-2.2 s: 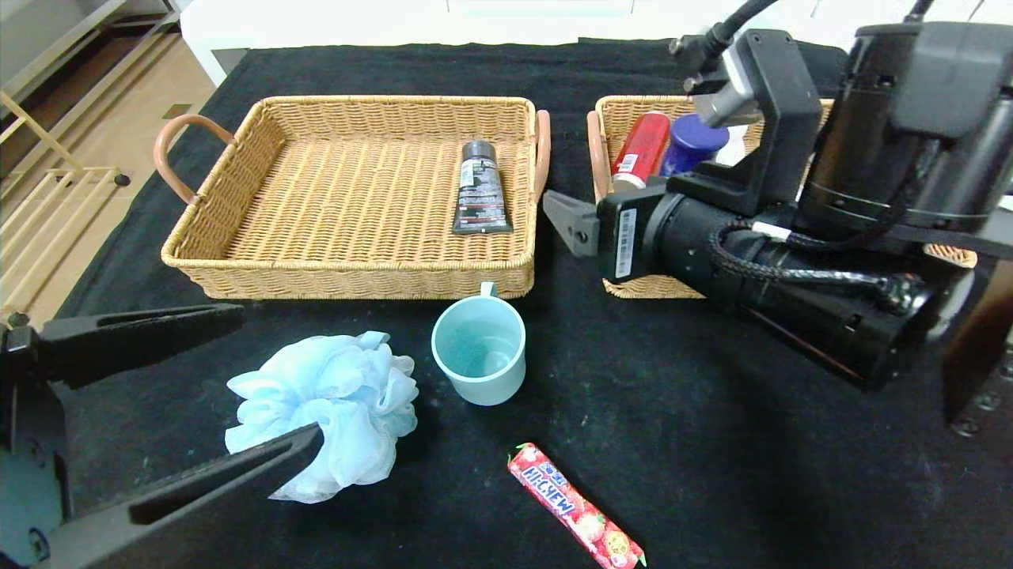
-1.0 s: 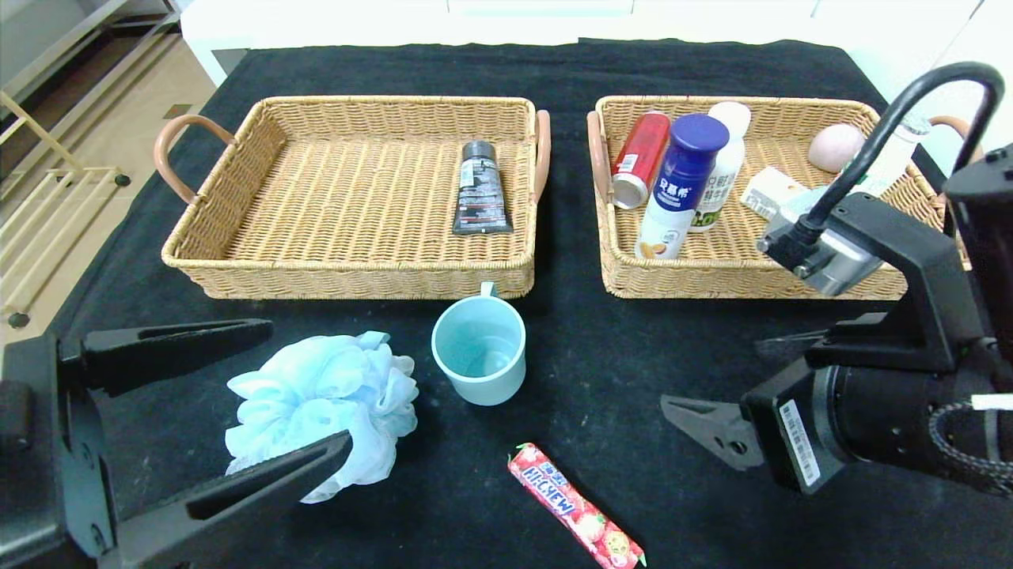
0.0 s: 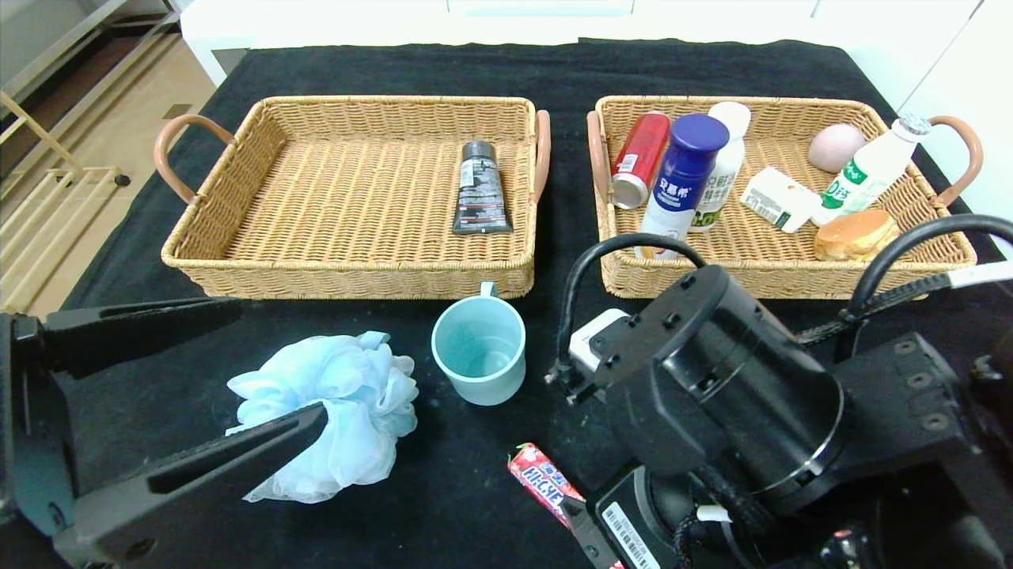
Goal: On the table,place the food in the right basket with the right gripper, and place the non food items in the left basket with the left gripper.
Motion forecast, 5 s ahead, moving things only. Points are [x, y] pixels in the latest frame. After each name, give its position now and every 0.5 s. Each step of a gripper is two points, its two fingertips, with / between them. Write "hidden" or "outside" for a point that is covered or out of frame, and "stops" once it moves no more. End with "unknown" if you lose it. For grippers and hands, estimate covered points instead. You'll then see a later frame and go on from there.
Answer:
red Hi-Chew candy stick: [576, 509] hidden hidden hidden hidden hidden hidden [715, 398] [789, 312] [802, 225] [778, 188]
left gripper: [242, 307]/[324, 413] [215, 310]/[292, 425] [207, 307]/[283, 424] [207, 307]/[283, 425] [209, 308]/[285, 427] [210, 308]/[284, 428] [211, 310]/[286, 429] [218, 314]/[294, 433] stops
right gripper: [651, 457]/[564, 503] [629, 499]/[542, 547] [616, 498]/[535, 547] [599, 505]/[554, 533] [589, 509]/[566, 525] [602, 509]/[580, 525] [657, 471]/[633, 487] [733, 392]/[708, 406] [808, 303]/[784, 313] [814, 213]/[792, 220] [780, 179]/[758, 183]

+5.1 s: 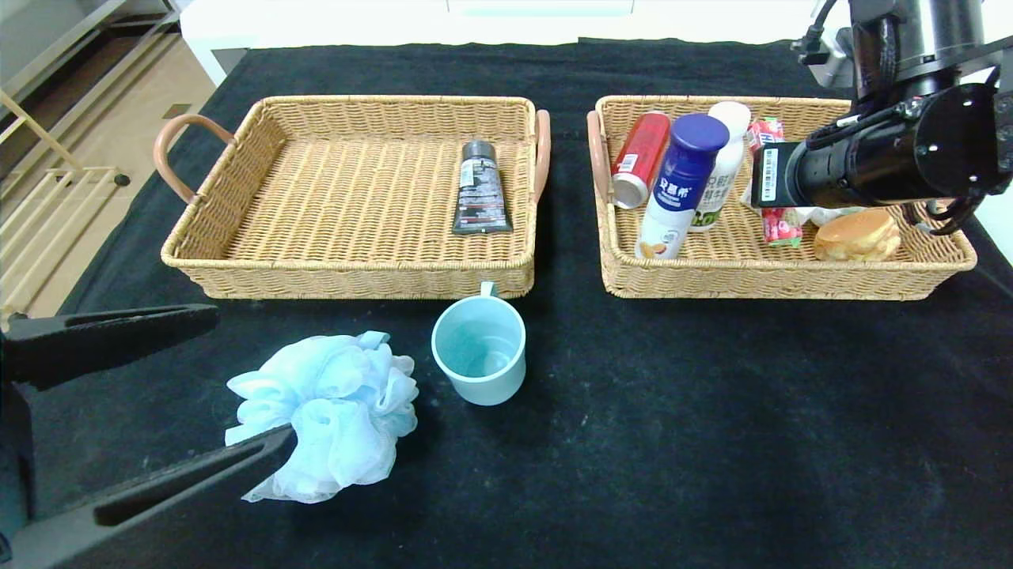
red Hi-Chew candy stick: [774, 183] [744, 224] stops
left gripper: [218, 315]/[294, 433] [222, 316]/[296, 435] [224, 319]/[298, 438] [238, 342]/[312, 463] [245, 343]/[318, 463] [265, 355]/[340, 469] [222, 363]/[306, 471] [244, 363]/[315, 451] [312, 356]/[356, 418] [340, 366]/[371, 426] [350, 376]/[380, 432]
right gripper: [776, 175]/[753, 179] [788, 170]/[742, 193] [790, 186]/[735, 220] [794, 265]/[715, 304] [776, 307]/[712, 382] [758, 354]/[706, 452] [765, 365]/[720, 466] [771, 367]/[728, 468] [774, 365]/[729, 466] [770, 370]/[727, 469] [765, 373]/[722, 472]

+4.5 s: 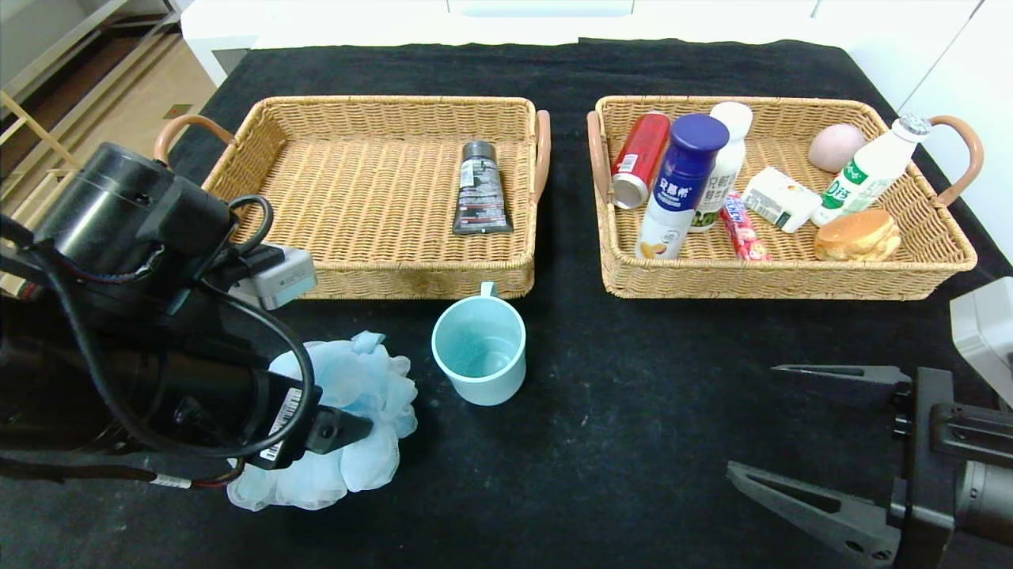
light blue bath pouf: [323, 422] [326, 423] [326, 424] [325, 423] [323, 422] [296, 385] [258, 309] [253, 208] [264, 156] [279, 134] [302, 133]
left gripper: [342, 367]/[372, 427] [351, 377]/[381, 433] [345, 406]/[362, 431] [342, 414]/[354, 430] [339, 414]/[351, 430] [297, 387]/[306, 400] [248, 319]/[256, 329] [249, 217]/[256, 227] [265, 164]/[271, 173] [286, 141]/[291, 149] [312, 136]/[317, 145]
right gripper: [769, 370]/[727, 469] [765, 373]/[722, 472] [760, 377]/[716, 475] stops

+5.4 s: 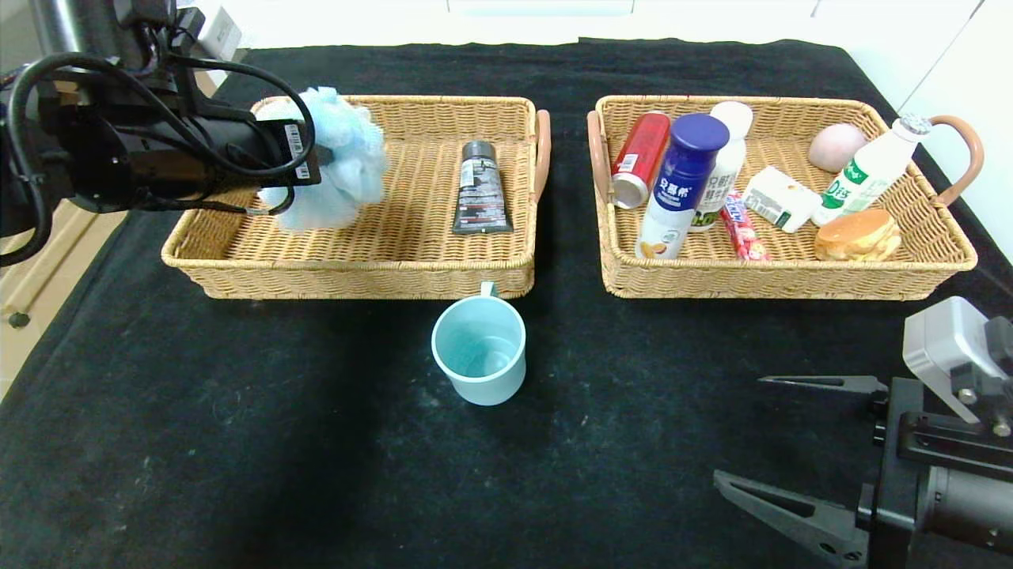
light blue bath pouf: [317, 160] [330, 194] [331, 196] [331, 196] [331, 196] [331, 196] [331, 196] hidden hidden hidden [331, 196]
left gripper: [331, 147]/[336, 158] [332, 128]/[349, 158] [340, 131]/[361, 166] [356, 149]/[385, 199] [384, 225]/[413, 288] [415, 256]/[446, 320] [438, 270]/[470, 332] [445, 288]/[483, 346] [445, 308]/[484, 357] [446, 326]/[473, 359] [448, 344]/[463, 361]

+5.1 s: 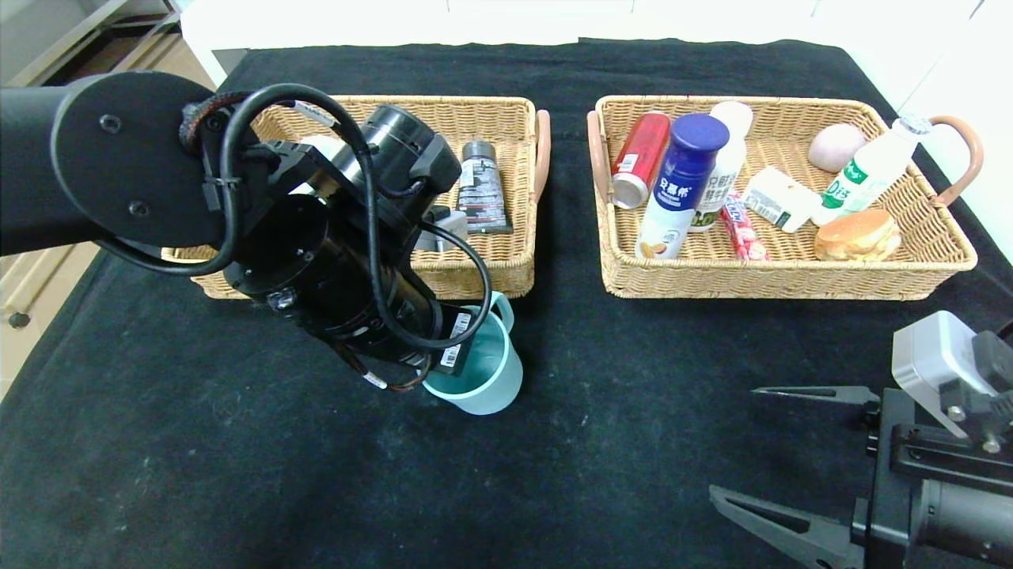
teal plastic mug: [472, 357] [469, 355] [467, 353] [446, 302] [423, 243] [421, 199] [420, 161] [425, 175] [430, 189] stops
left gripper: [448, 349]/[461, 362] [446, 347]/[458, 360] [443, 345]/[456, 358] [425, 298]/[437, 311] [404, 245]/[416, 258] [404, 199]/[415, 210] [404, 160]/[415, 170] [409, 159]/[426, 180] [414, 158]/[437, 190] [419, 155]/[444, 197] [395, 153]/[421, 199]

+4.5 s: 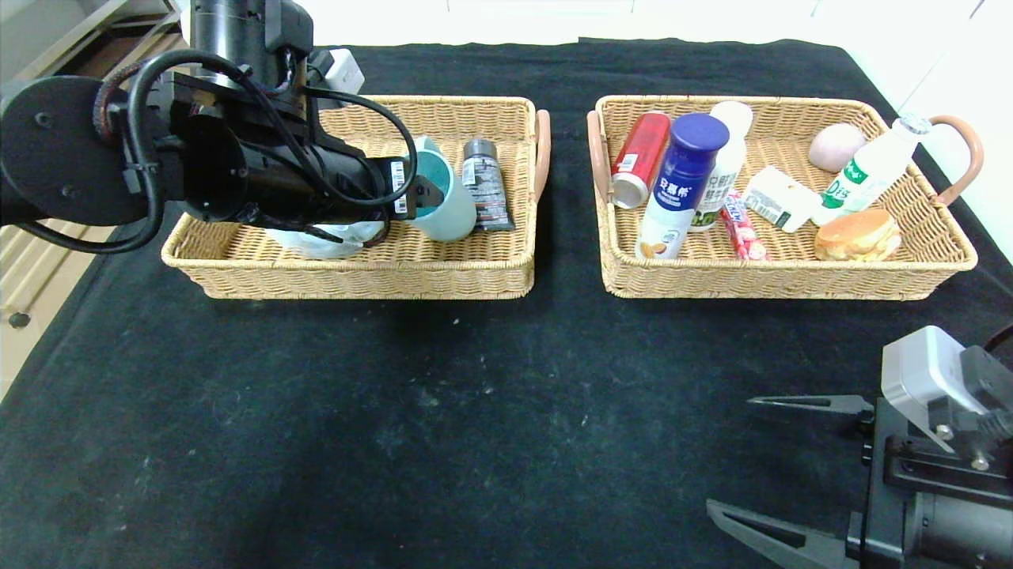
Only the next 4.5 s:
left gripper: [419, 155]/[445, 198] [393, 153]/[420, 199] [307, 189]/[342, 248] [247, 215]/[288, 283] outside outside outside outside outside outside
right gripper: [747, 401]/[706, 506] [743, 404]/[704, 510] [752, 393]/[713, 498] [760, 384]/[719, 488] outside outside outside outside outside outside

